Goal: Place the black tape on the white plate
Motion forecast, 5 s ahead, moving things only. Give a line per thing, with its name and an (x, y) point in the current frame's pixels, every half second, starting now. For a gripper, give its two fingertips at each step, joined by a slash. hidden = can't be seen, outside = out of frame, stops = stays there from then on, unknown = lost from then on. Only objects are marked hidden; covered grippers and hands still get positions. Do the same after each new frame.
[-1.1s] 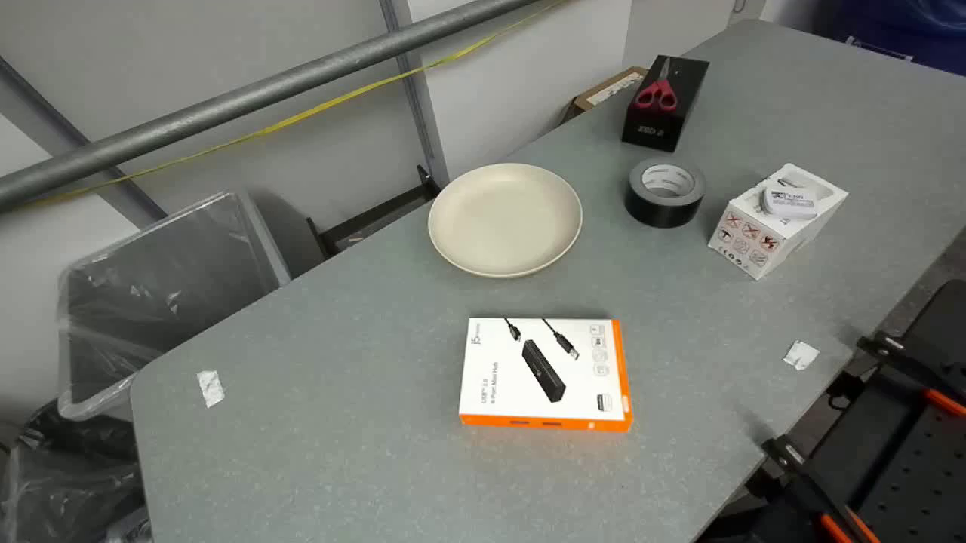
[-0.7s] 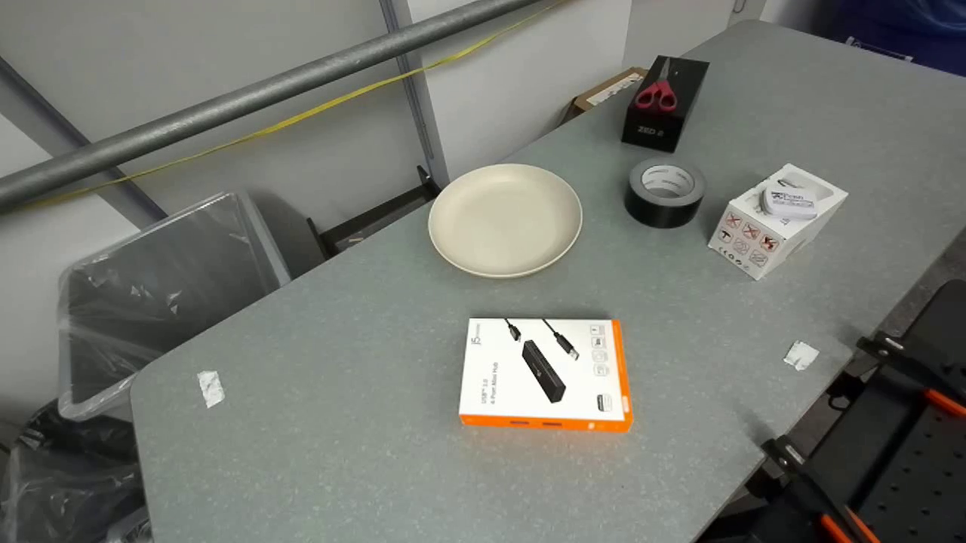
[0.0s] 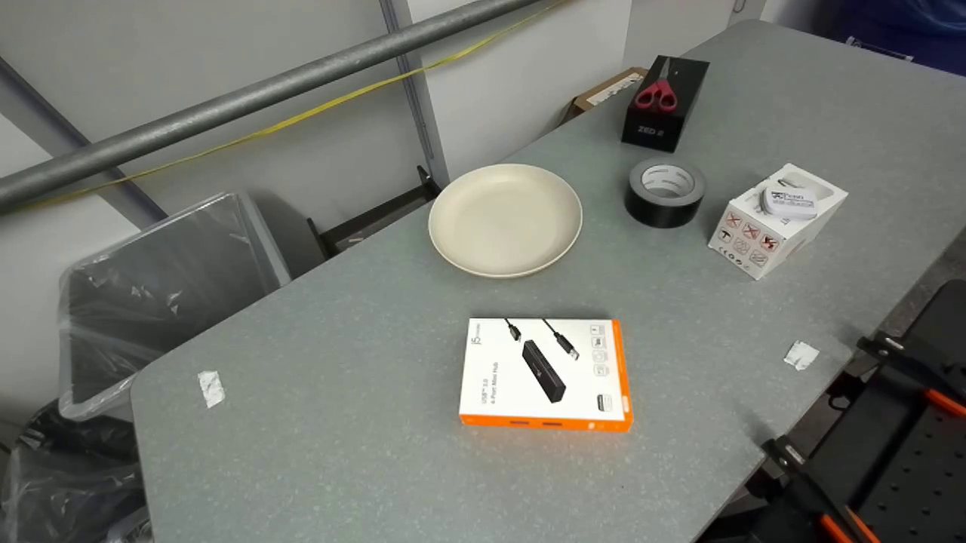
black tape roll: (664, 193) (664, 193) (664, 193) (664, 193) (664, 193) (664, 193) (664, 193) (664, 192) (664, 189) (654, 179) (622, 155)
robot gripper: outside outside outside (696, 35)/(790, 22) (658, 119)/(732, 111) (650, 140)/(721, 132) (632, 163)/(699, 160) (622, 182)/(674, 181) (624, 184)/(653, 183) (615, 178)/(628, 176) (580, 154)/(595, 153)

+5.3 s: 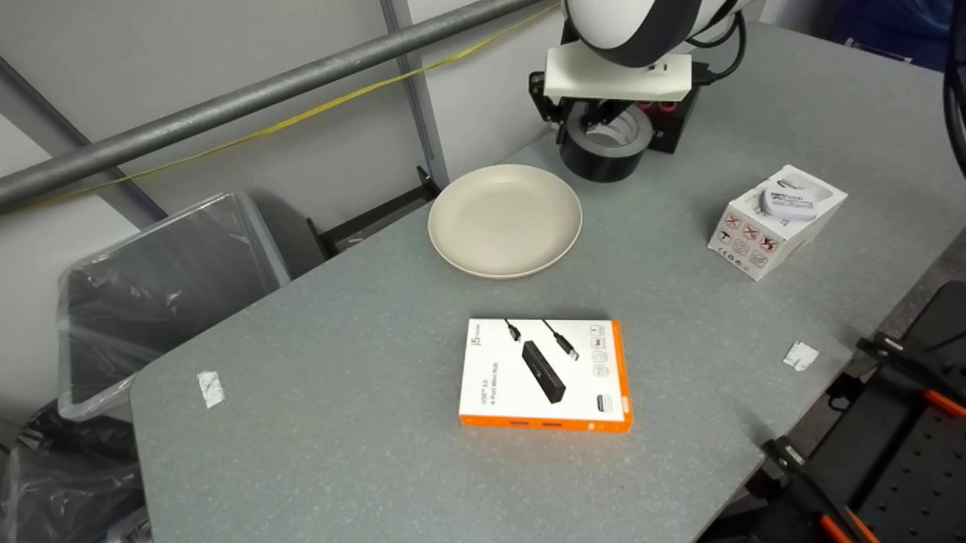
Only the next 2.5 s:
black tape roll: (605, 142) (586, 149) (538, 176) (512, 215) (504, 224) (503, 225)
robot gripper: (562, 142)/(578, 140) (543, 149)/(559, 147) (497, 177)/(512, 176) (474, 219)/(487, 216) (447, 218)/(489, 212) (435, 210)/(493, 204)

